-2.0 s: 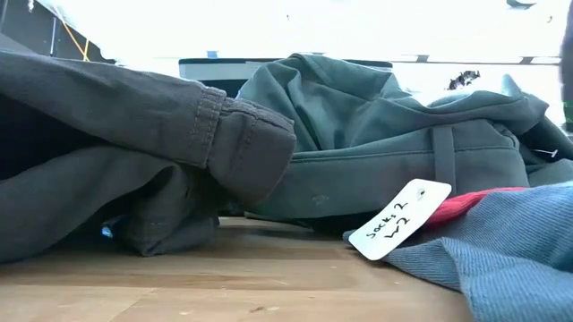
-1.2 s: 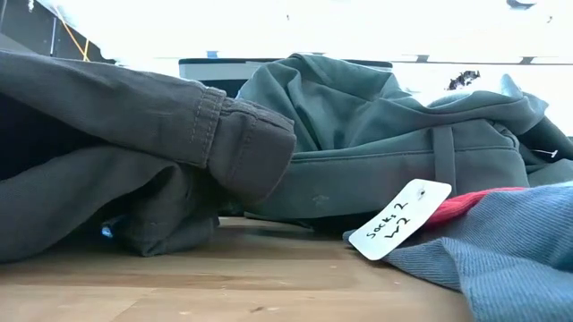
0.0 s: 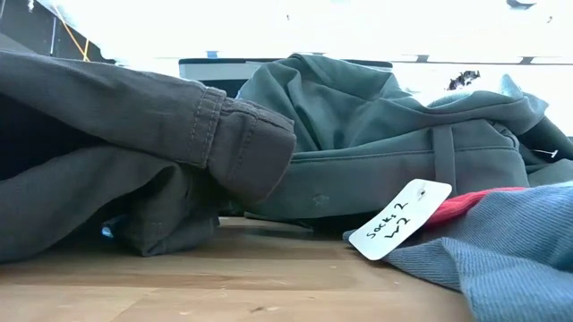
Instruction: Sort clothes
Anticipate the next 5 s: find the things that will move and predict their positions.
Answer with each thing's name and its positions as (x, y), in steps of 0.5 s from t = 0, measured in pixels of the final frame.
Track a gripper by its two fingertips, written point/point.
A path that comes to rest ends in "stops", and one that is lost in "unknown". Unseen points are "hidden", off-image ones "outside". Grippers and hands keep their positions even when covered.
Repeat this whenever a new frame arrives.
gray sock with blue toe: hidden hidden hidden hidden (274, 11) (251, 49) (252, 64) hidden hidden hidden hidden
left gripper: outside outside outside outside (269, 5)/(265, 9) (254, 45)/(247, 49) (251, 59)/(234, 66) (256, 48)/(239, 55) (283, 0)/(285, 4) outside outside

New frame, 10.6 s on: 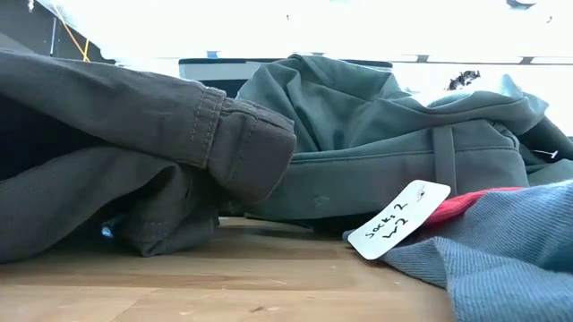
left gripper: outside outside outside (288, 12)/(283, 13) (305, 48)/(296, 52) (315, 59)/(301, 66) (318, 50)/(298, 60) (293, 7)/(286, 20) (244, 3)/(238, 16) (205, 4)/(201, 20) (190, 3)/(188, 22)
right gripper: outside outside outside outside outside outside outside outside outside (321, 3)/(337, 21) (316, 29)/(331, 44)

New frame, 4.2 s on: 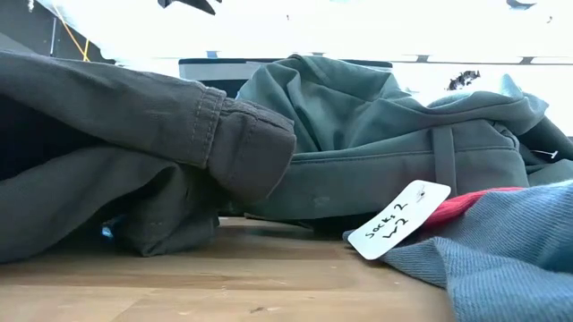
green trousers: (394, 146) (394, 146) (393, 148) (388, 153) (392, 156) (397, 158) (398, 160) (398, 160) (398, 160) (417, 152) (440, 142)
left gripper: (222, 2)/(216, 14) (191, 6)/(188, 25) (189, 1)/(188, 19) (194, 7)/(198, 13) (196, 6)/(198, 11) (197, 6)/(199, 10) (199, 5)/(200, 9) (201, 2)/(202, 6) (201, 2)/(202, 6) (202, 4)/(204, 7) (205, 5)/(206, 9)
right gripper: outside (321, 3)/(337, 21) (312, 52)/(327, 64) (322, 103)/(336, 109) (425, 70)/(435, 75) (527, 37)/(533, 41) (496, 6)/(504, 23) (438, 72)/(450, 82) (422, 140)/(439, 145) outside outside

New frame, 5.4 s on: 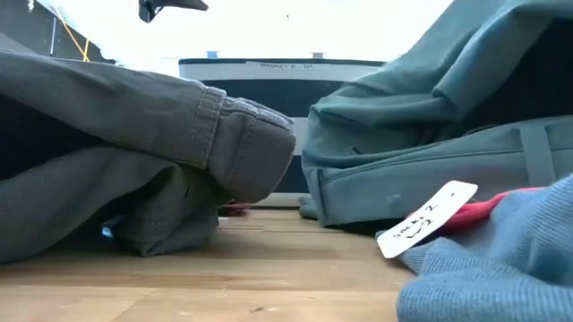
green trousers: (458, 134) (480, 126) (477, 146) (474, 146) stops
light blue ribbed sock: (501, 260) (498, 267) (497, 268) stops
left gripper: (207, 5)/(208, 10) (225, 9)/(225, 13) (244, 14)/(245, 18) (232, 27)/(231, 31) (207, 84)/(198, 89) (177, 155)/(156, 160) (169, 163)/(151, 167) (167, 154)/(154, 158) (165, 145)/(158, 149) (147, 126)/(141, 130) (149, 98)/(142, 107)
right gripper: outside outside (543, 96)/(556, 100) (528, 139)/(551, 143) outside outside outside outside outside outside outside

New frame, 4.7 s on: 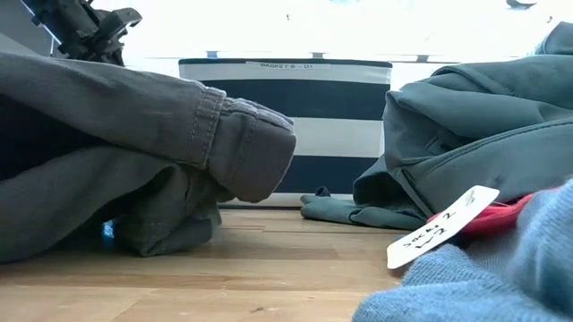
dark sock with teal patch: hidden hidden hidden hidden hidden hidden hidden hidden (205, 17) hidden (256, 34)
left gripper: (139, 118)/(133, 122) (156, 85)/(149, 96) (173, 51)/(165, 71) (179, 42)/(166, 64) (162, 122)/(130, 127) (175, 170)/(144, 174) (175, 176)/(163, 179) (181, 118)/(175, 120) (206, 0)/(200, 0) outside (254, 14)/(249, 16)

